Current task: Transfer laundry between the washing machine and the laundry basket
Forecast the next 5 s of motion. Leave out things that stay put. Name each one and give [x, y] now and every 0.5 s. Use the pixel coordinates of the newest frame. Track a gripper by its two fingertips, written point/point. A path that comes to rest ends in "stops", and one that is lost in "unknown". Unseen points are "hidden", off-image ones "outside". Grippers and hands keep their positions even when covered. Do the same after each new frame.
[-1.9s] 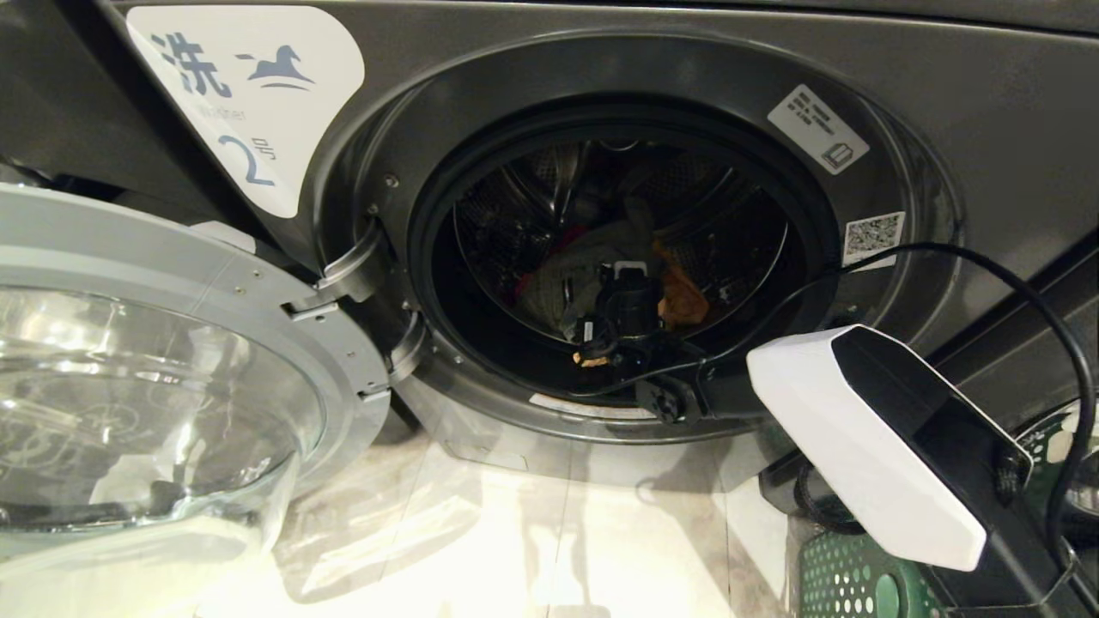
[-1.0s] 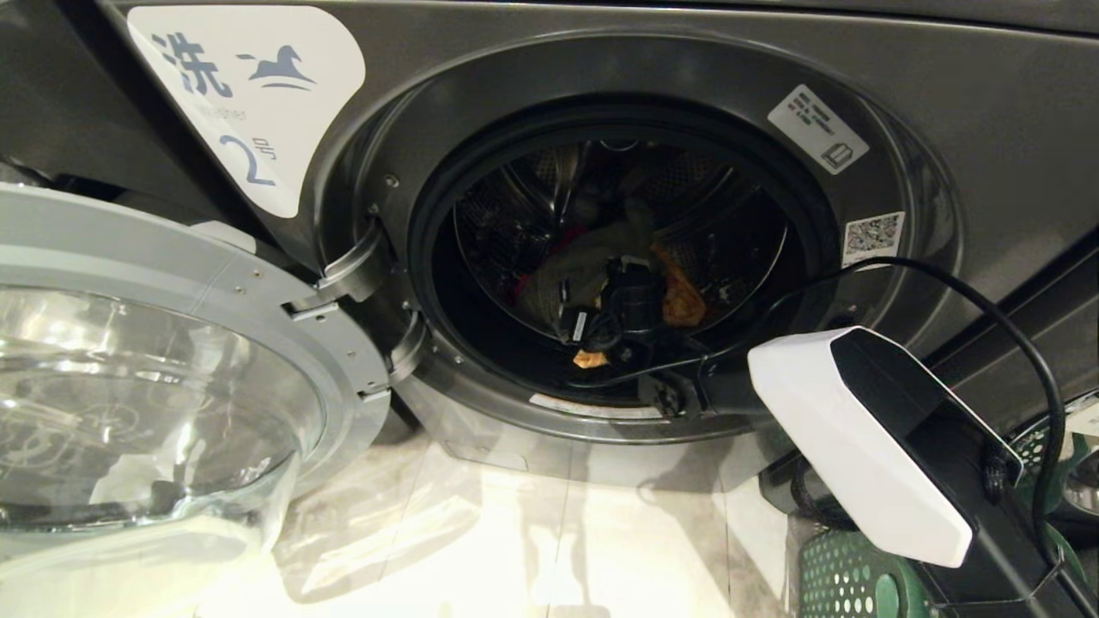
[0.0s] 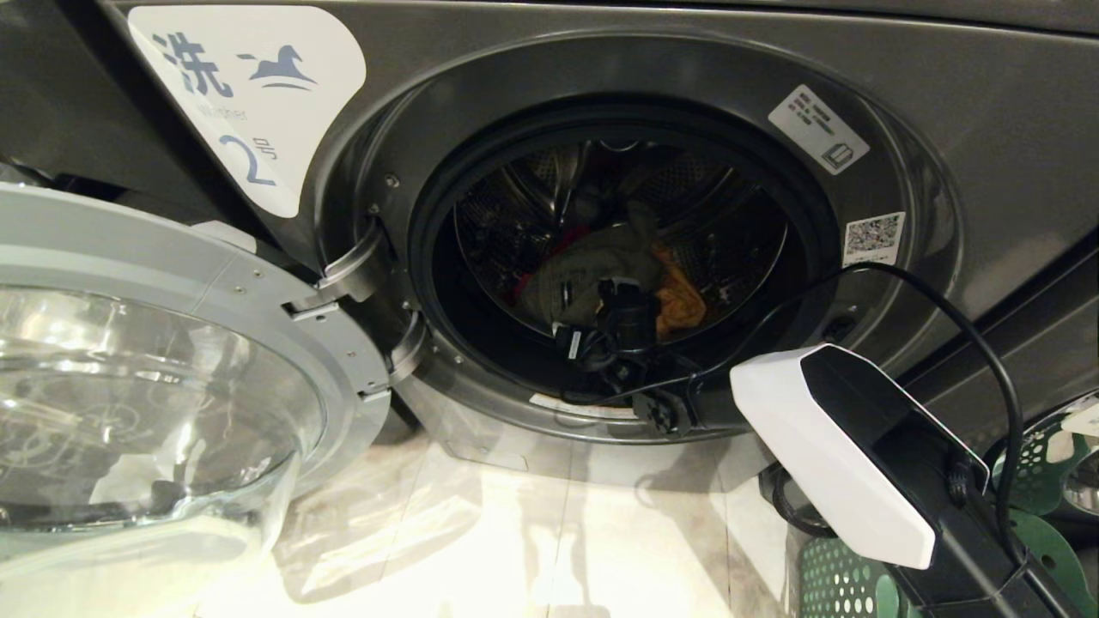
light denim shorts: [589, 280] [589, 280] [589, 280] [588, 281] [587, 292] [587, 308] [588, 316] [589, 323] [621, 322] [701, 307] [797, 304]
yellow garment: [653, 309] [653, 309] [653, 309] [653, 309] [654, 312] [661, 317] [675, 320] [690, 323] [745, 325] [859, 326] [917, 347]
robot's right gripper: [559, 319]/[616, 328] [570, 320]/[624, 328] [594, 327]/[602, 328] [601, 316]/[606, 317] [619, 296]/[625, 297] [604, 314]/[611, 314] [614, 284]/[623, 283] [633, 279]/[642, 277] [691, 258]/[702, 256] [809, 190]/[820, 189] [935, 209]/[945, 205]

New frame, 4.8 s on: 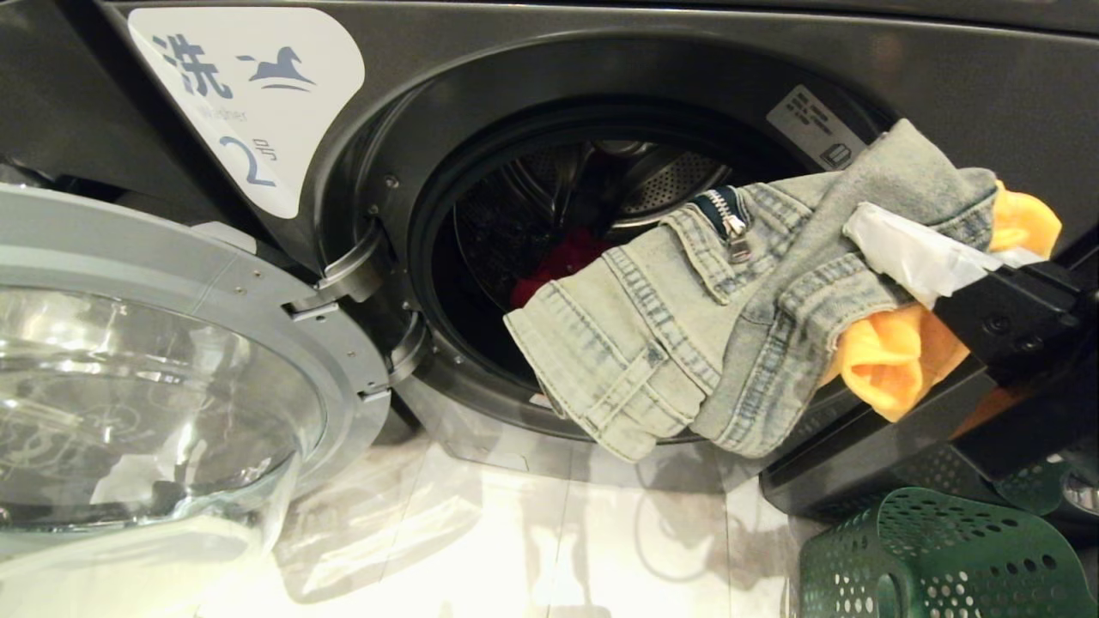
light denim shorts: [749, 299] [870, 312] [958, 317] [984, 329] [987, 338] [988, 343] [1001, 336] [967, 357] [941, 411] [904, 460] [847, 478]
yellow garment: [927, 326] [902, 378] [942, 492] [956, 536] [959, 541] [968, 543] [988, 526] [932, 542] [898, 536] [899, 553] [863, 560]
red garment: [584, 288] [584, 288] [584, 288] [584, 288] [572, 289] [546, 292] [399, 321] [366, 328] stops
robot's right gripper: [872, 211]/[882, 208] [1086, 202]/[1093, 197] outside outside outside outside outside outside outside [1008, 421]/[1019, 421] [964, 420]/[1003, 418]

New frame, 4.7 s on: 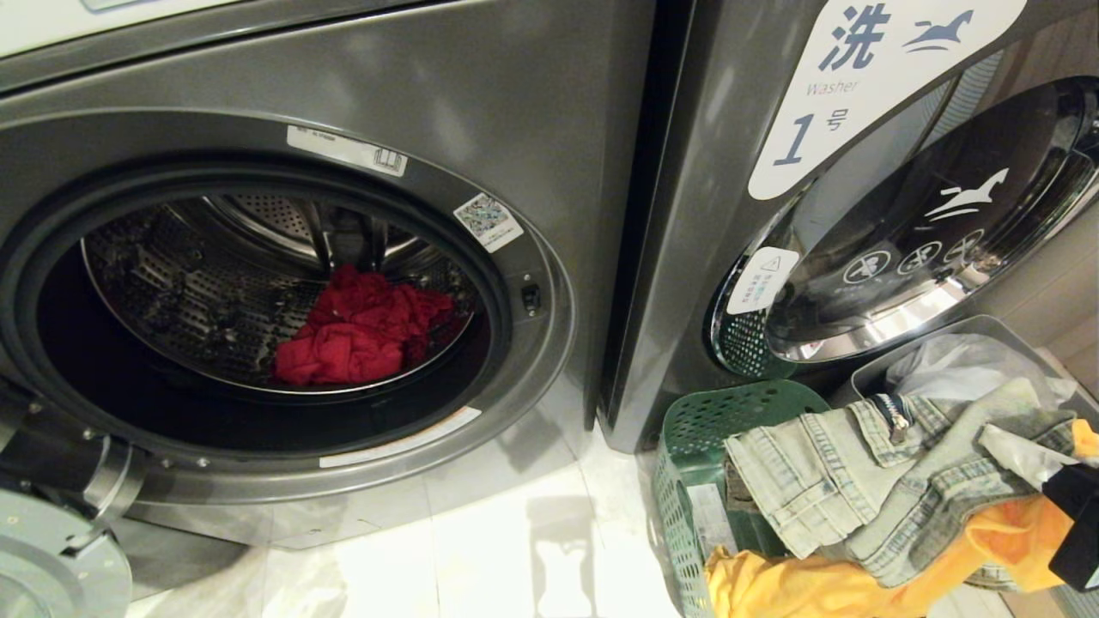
light denim shorts: [890, 474] [826, 480] [763, 485] [721, 489] [721, 489] [721, 489] [765, 510] [848, 550] hidden hidden hidden
yellow garment: [902, 563] [844, 559] [786, 554] [747, 551] [747, 551] [747, 551] [786, 566] [859, 594] hidden hidden hidden
red garment: [361, 330] [361, 330] [361, 330] [361, 330] [361, 330] [361, 330] [412, 318] [509, 295] [647, 307] [789, 322] [803, 324]
robot's right gripper: [993, 425]/[1004, 425] [946, 422]/[1009, 419] [938, 442]/[1041, 428] [976, 480]/[1043, 451] [952, 490]/[956, 488] [946, 502]/[950, 500] [942, 510]/[946, 508] [951, 510]/[955, 508] [959, 521]/[963, 519] [961, 541]/[965, 539] [949, 569]/[952, 566]

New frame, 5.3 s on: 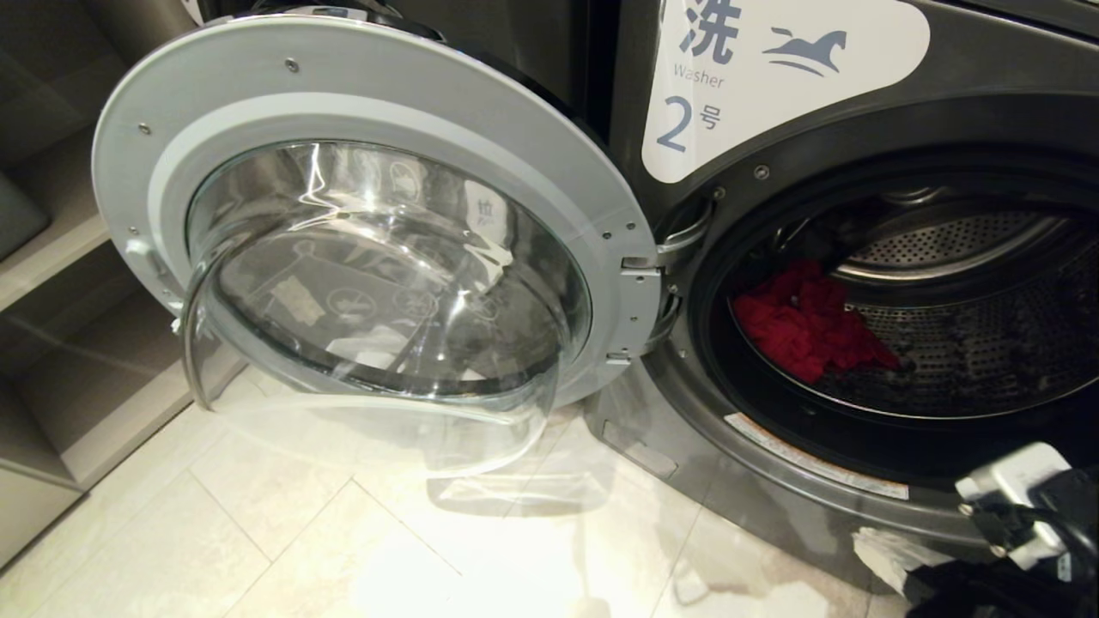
robot's right gripper: [861, 532]/[865, 530] [818, 433]/[822, 433] [834, 398]/[838, 399] [824, 373]/[827, 374] [824, 342]/[827, 343] [842, 356]/[844, 357] [826, 338]/[828, 340] [787, 320]/[819, 345] [779, 303]/[819, 338] [779, 317]/[823, 354] [783, 330]/[809, 353]

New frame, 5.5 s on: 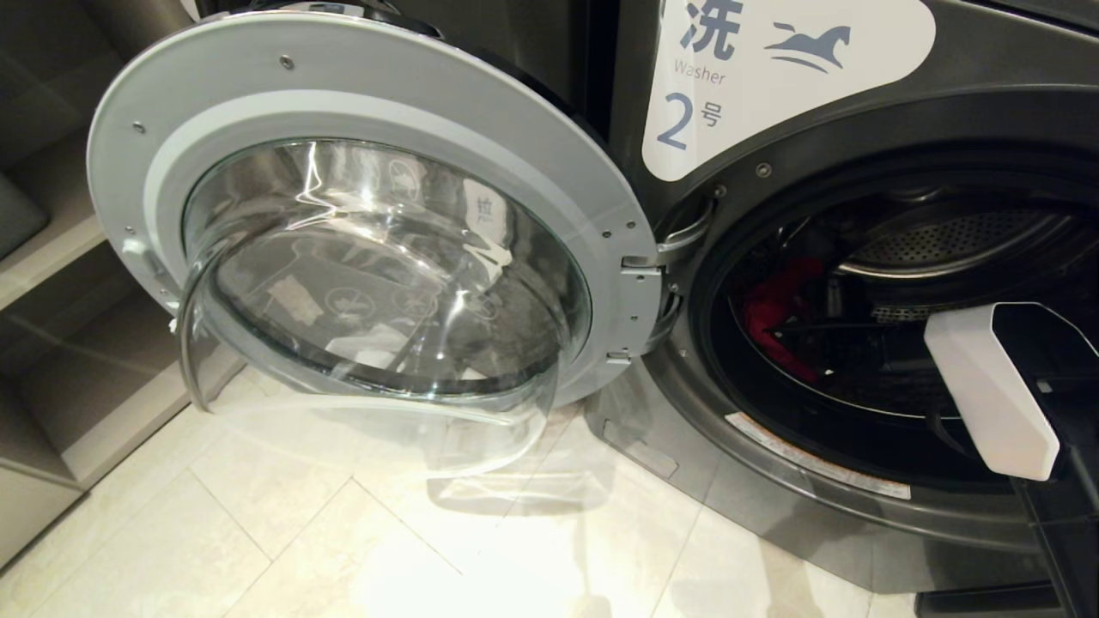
red garment: [800, 319] [802, 323] [808, 333] [813, 342] [813, 349] [817, 365] [851, 402] [901, 439] [934, 454] [952, 466] [958, 487]
robot's right gripper: [798, 339]/[800, 341] [823, 319]/[826, 321] [845, 316]/[849, 318] [840, 322]/[844, 324] [844, 339]/[848, 341] [857, 364]/[862, 365] [916, 398]/[922, 398] [994, 428]/[1000, 427] [1040, 433]/[1046, 432] outside outside

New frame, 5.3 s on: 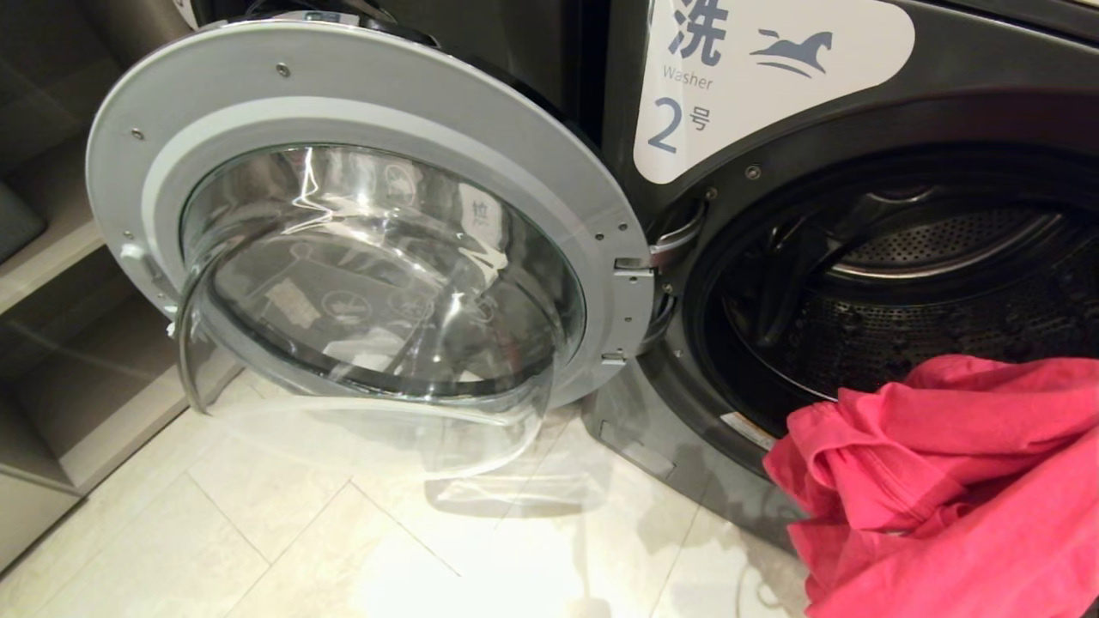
red garment: [962, 498] [956, 500] [949, 502] [953, 503] [917, 485] [860, 502] [761, 536] [744, 551] stops
robot's right gripper: outside outside outside outside [1039, 427]/[1046, 424] [937, 450]/[942, 449] [880, 470]/[919, 465] [873, 473]/[954, 463] [887, 473]/[987, 458] [955, 474]/[976, 472] [1028, 579]/[1032, 579]

